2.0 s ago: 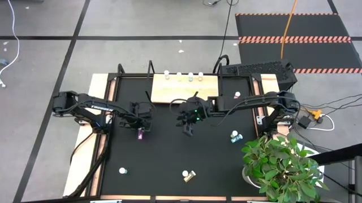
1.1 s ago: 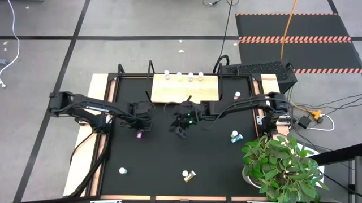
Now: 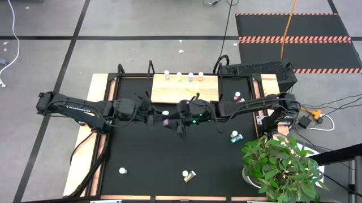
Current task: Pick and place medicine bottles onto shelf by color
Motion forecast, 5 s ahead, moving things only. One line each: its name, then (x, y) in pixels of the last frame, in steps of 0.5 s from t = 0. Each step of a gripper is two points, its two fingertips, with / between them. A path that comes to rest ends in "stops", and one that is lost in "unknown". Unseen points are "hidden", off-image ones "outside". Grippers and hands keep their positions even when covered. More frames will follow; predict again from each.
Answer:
pink medicine bottle: (166, 118) (166, 116) (168, 113) (171, 109) (171, 109) (172, 111) (173, 113) (174, 113) (174, 112) (170, 100) (165, 85)
robot's left gripper: (169, 115)/(170, 117) (170, 111)/(171, 114) (170, 107)/(171, 111) (175, 106)/(175, 110) (174, 105)/(175, 111) (169, 103)/(171, 114) (175, 107)/(174, 118) (173, 107)/(173, 115) (173, 109)/(173, 113) (171, 104)/(172, 109) (165, 84)/(167, 89)
robot's right gripper: (165, 126)/(167, 118) (167, 121)/(168, 117) (169, 117)/(169, 111) (170, 115)/(169, 110) (170, 115)/(170, 112) (172, 116)/(172, 112) (173, 118)/(173, 114) (173, 117)/(173, 113) (173, 116)/(173, 112) (176, 111)/(178, 104) (179, 111)/(181, 102)

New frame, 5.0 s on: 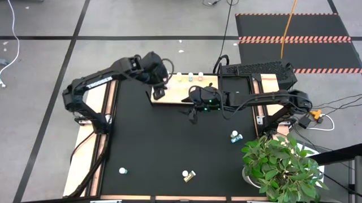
pink medicine bottle: (165, 85) (166, 77) (166, 73) (166, 72) (166, 72) (167, 72) (168, 74) (168, 81) stops
robot's left gripper: (165, 84)/(167, 89) (164, 83)/(165, 86) (164, 79)/(166, 82) (165, 80)/(167, 83) (165, 82)/(167, 84) (165, 80)/(168, 82) (168, 79)/(170, 82) (169, 83)/(170, 87) (166, 82)/(166, 86) stops
robot's right gripper: (179, 111)/(181, 102) (182, 110)/(185, 101) (183, 109)/(186, 101) (183, 109)/(186, 100) (183, 110)/(186, 101) (185, 109)/(188, 100) (186, 108)/(188, 100) (186, 108)/(188, 100) (186, 105)/(189, 97) stops

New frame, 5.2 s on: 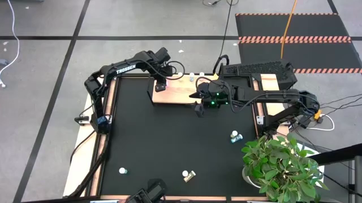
robot's left gripper: (166, 82)/(166, 86) (165, 80)/(166, 86) (163, 76)/(165, 85) (155, 64)/(158, 75) (148, 88)/(152, 99) (151, 119)/(155, 129) (165, 140)/(169, 148) (169, 173)/(170, 180) (168, 173)/(170, 180) (168, 171)/(170, 179) (168, 170)/(171, 177)
robot's right gripper: (186, 105)/(189, 97) (186, 105)/(189, 97) (186, 105)/(189, 97) (189, 107)/(191, 98) (184, 124)/(186, 118) (199, 143)/(203, 137) (228, 135)/(233, 128) (201, 167)/(198, 159) (195, 177)/(190, 168) (196, 179)/(190, 172) (194, 179)/(191, 174)

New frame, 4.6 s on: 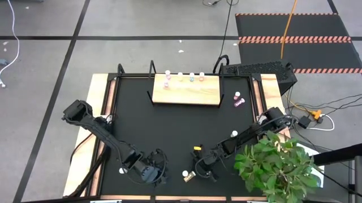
yellow medicine bottle: (189, 176) (192, 171) (195, 166) (195, 148) (194, 122) (193, 109) (193, 103) (194, 97) (197, 94) (203, 92) (208, 90)
robot's left gripper: (168, 170)/(170, 178) (168, 170)/(171, 177) (174, 169)/(177, 176) (190, 137)/(190, 146) (191, 107)/(190, 115) (192, 109)/(191, 115) (192, 108)/(192, 112) (195, 98)/(195, 101) (197, 84)/(197, 87) (203, 85)/(204, 88) (208, 87)/(208, 90)
robot's right gripper: (196, 180)/(191, 173) (193, 179)/(191, 175) (197, 174)/(195, 170) (199, 145)/(199, 141) (196, 116)/(197, 115) (194, 113)/(196, 113) (194, 109)/(195, 108) (204, 87)/(206, 81) (206, 94)/(208, 89) stops

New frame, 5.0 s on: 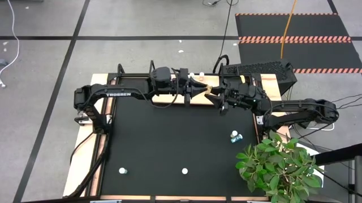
yellow medicine bottle: (208, 90) (205, 102) (202, 114) (199, 125) hidden (193, 119) (195, 113) (199, 103) (200, 96) (198, 95) (197, 93)
robot's left gripper: (208, 87)/(208, 90) (206, 88)/(206, 91) (187, 101)/(187, 107) (175, 89)/(176, 97) (171, 93)/(173, 100) (171, 92)/(172, 100) (179, 79)/(182, 86) (187, 77)/(190, 83) (195, 81)/(197, 87) (194, 84)/(198, 93) (195, 87)/(198, 94)
robot's right gripper: (205, 94)/(205, 89) (204, 93)/(204, 92) (205, 126)/(205, 120) (204, 122)/(198, 119) (201, 126)/(197, 124) (198, 125)/(196, 122) (193, 112)/(194, 109) (200, 96)/(201, 93) (198, 97)/(199, 94) (196, 98)/(196, 95) (195, 98)/(195, 95)

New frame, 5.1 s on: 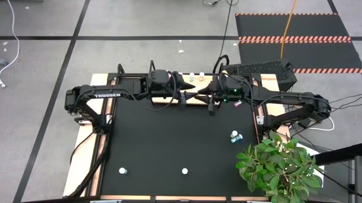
yellow medicine bottle: (197, 93) (195, 90) (193, 89) (187, 85) (180, 81) (179, 82) (179, 84) (179, 84) hidden hidden hidden
robot's left gripper: (196, 87)/(198, 94) (196, 86)/(198, 91) (196, 86)/(198, 90) (188, 73)/(190, 77) (182, 76)/(184, 79) (180, 79)/(183, 82) (181, 81)/(183, 84) (183, 77)/(184, 81) (187, 77)/(188, 81) (186, 83)/(186, 87) (183, 81)/(183, 84)
robot's right gripper: (194, 97)/(195, 94) (194, 95)/(194, 92) (194, 95)/(195, 90) (196, 97)/(199, 88) (198, 95)/(201, 87) (199, 93)/(203, 84) stops

